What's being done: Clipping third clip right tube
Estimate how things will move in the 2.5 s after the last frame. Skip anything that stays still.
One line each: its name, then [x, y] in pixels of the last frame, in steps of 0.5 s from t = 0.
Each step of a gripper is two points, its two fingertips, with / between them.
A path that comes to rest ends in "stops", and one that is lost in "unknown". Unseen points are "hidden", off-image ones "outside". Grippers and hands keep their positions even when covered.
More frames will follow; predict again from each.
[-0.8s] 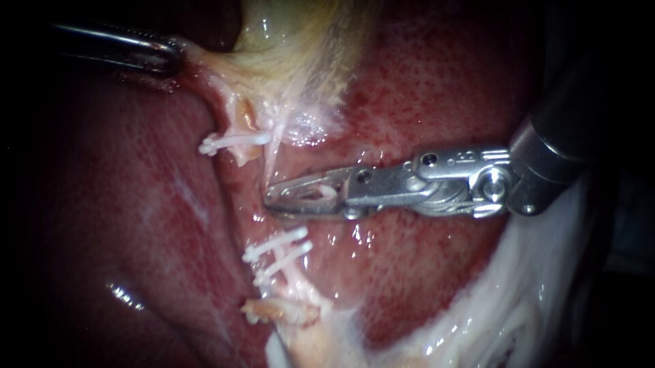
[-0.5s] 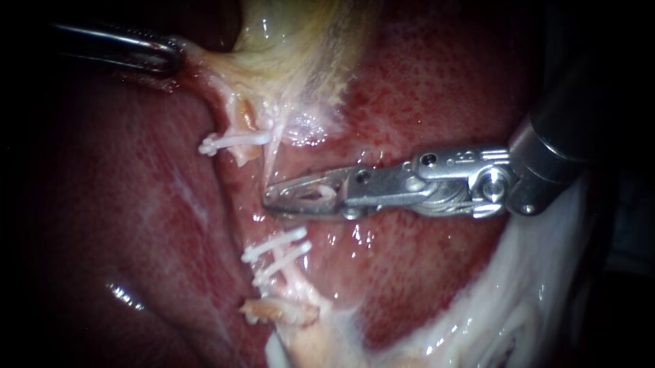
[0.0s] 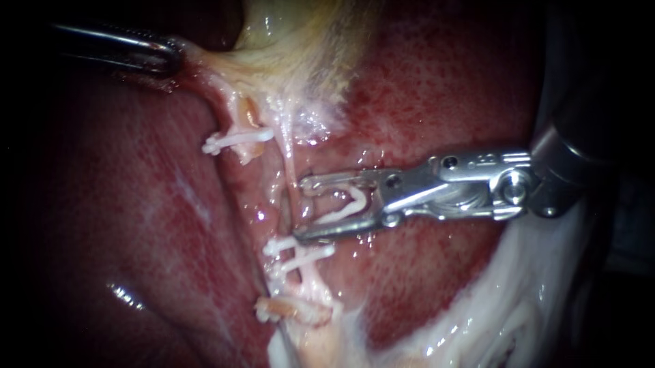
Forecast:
white surgical clip: [334, 205] [323, 203] [301, 199] [290, 192] [291, 187] [291, 186]
right gripper: [302, 184]/[294, 235] [288, 181]/[286, 232] [261, 181]/[262, 227] [246, 175]/[251, 219] [247, 173]/[252, 210] [249, 179]/[253, 199]

